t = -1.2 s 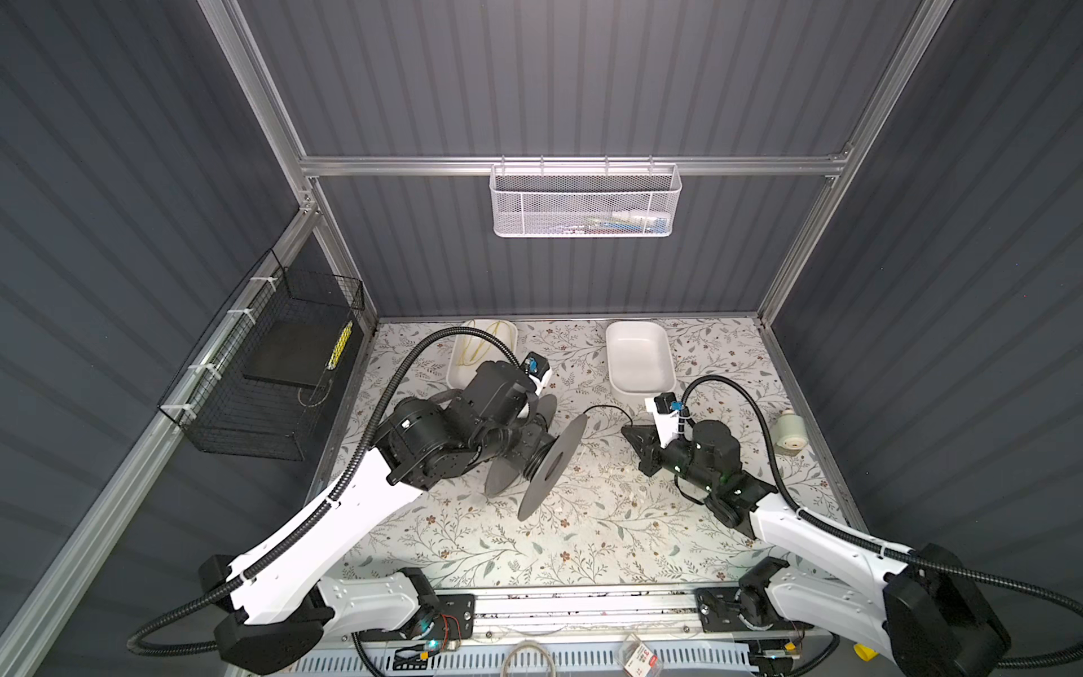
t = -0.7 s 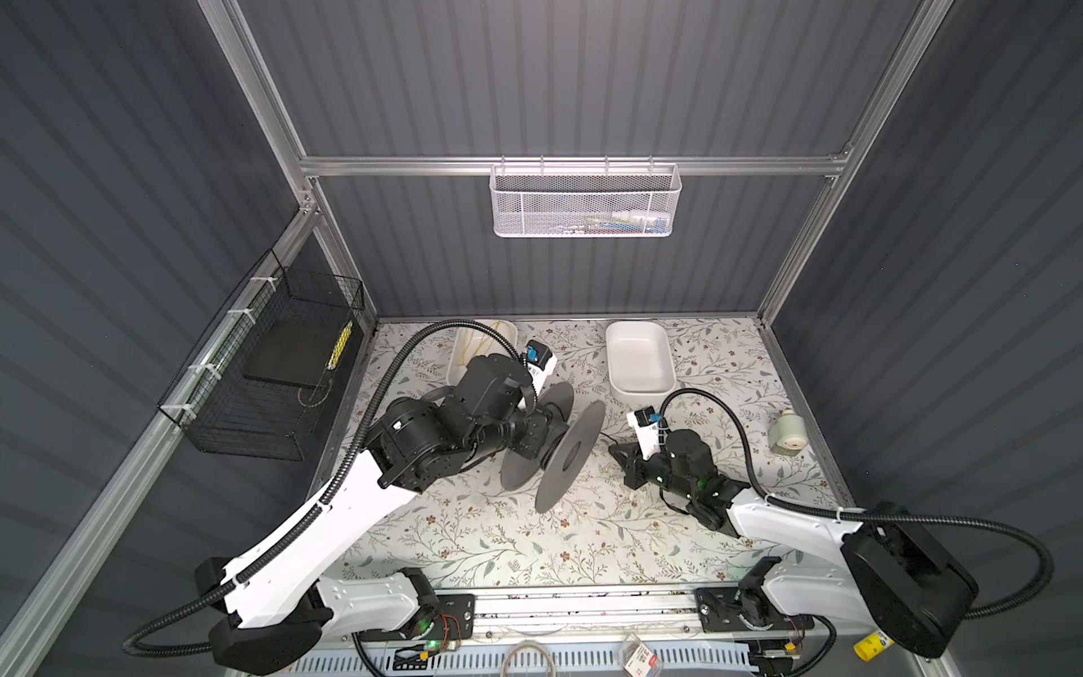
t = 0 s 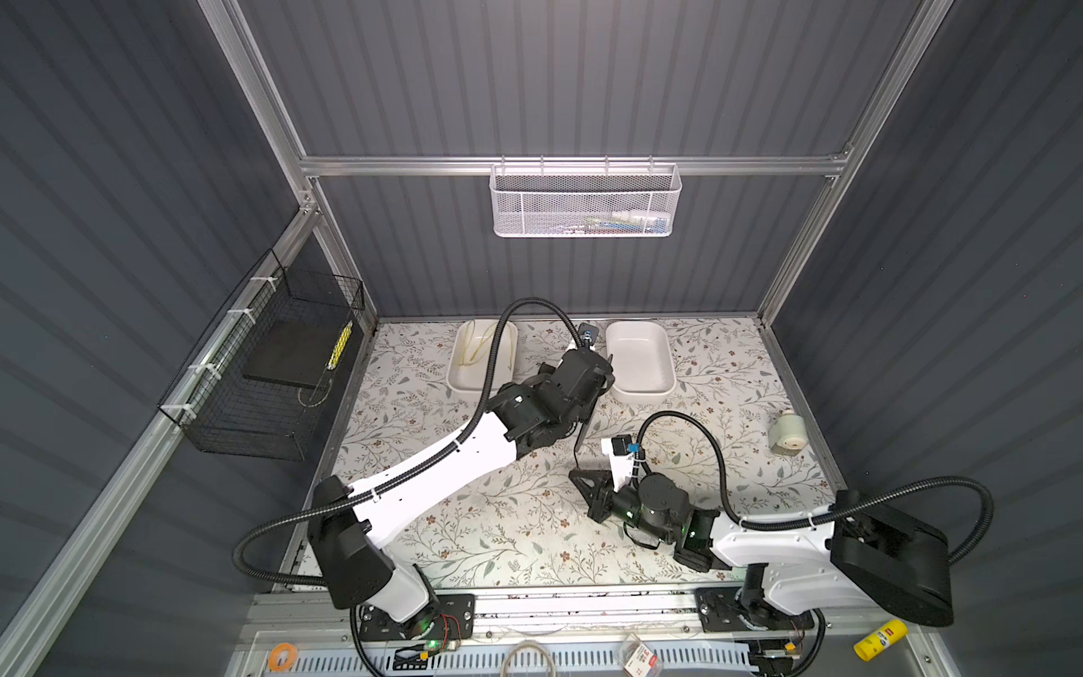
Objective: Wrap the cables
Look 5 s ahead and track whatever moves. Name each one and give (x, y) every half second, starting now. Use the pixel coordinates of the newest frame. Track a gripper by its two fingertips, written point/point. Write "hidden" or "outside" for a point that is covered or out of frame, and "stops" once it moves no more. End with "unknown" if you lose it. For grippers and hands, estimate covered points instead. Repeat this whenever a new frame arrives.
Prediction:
dark grey cable spool: (560, 403) (573, 405) (577, 409) (575, 411) (572, 415) (557, 421) (548, 426) stops
robot's left gripper: (567, 368)/(569, 369) (574, 378)/(576, 379) (575, 390)/(577, 391) (583, 393)/(584, 394) (588, 396)/(590, 397) (577, 409)/(579, 410) (572, 420)/(573, 421) (567, 423)/(568, 424) (569, 426)/(572, 431) (575, 429)/(588, 446) (592, 426)/(615, 458)
robot's right gripper: (570, 475)/(571, 474) (570, 472)/(571, 471) (570, 476)/(571, 476) (577, 472)/(578, 472) (585, 468)/(585, 468) (577, 471)/(578, 471) (573, 479)/(575, 480) (579, 489)/(583, 491) (605, 493)/(611, 497) (616, 486)/(622, 490) (619, 480)/(625, 485)

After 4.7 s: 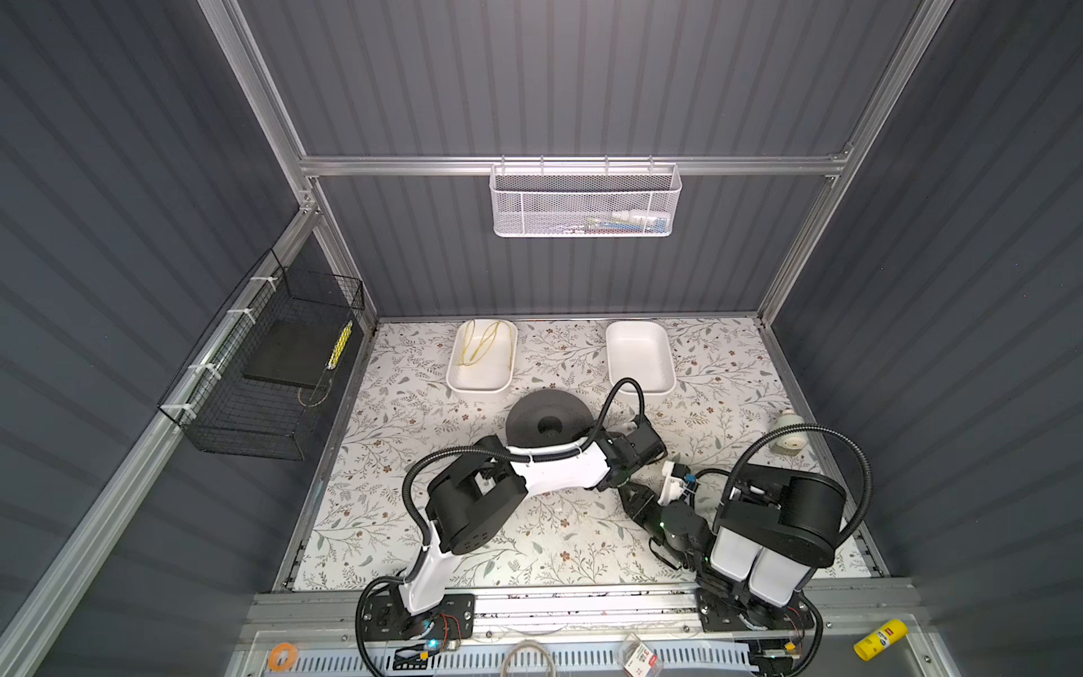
robot's left gripper: (586, 430)/(603, 454) (597, 414)/(622, 448) (554, 373)/(594, 406) (469, 413)/(519, 431) (426, 427)/(475, 432) (409, 434)/(454, 431) (426, 428)/(466, 428) (428, 414)/(468, 414) stops
robot's right gripper: (618, 482)/(624, 487) (620, 478)/(627, 483) (622, 450)/(631, 455) (629, 407)/(663, 400) (662, 402)/(710, 393) (691, 410)/(738, 407) (688, 431)/(732, 426) (691, 418)/(734, 415) (722, 389)/(766, 399) (717, 395)/(759, 405) (714, 395)/(757, 404)

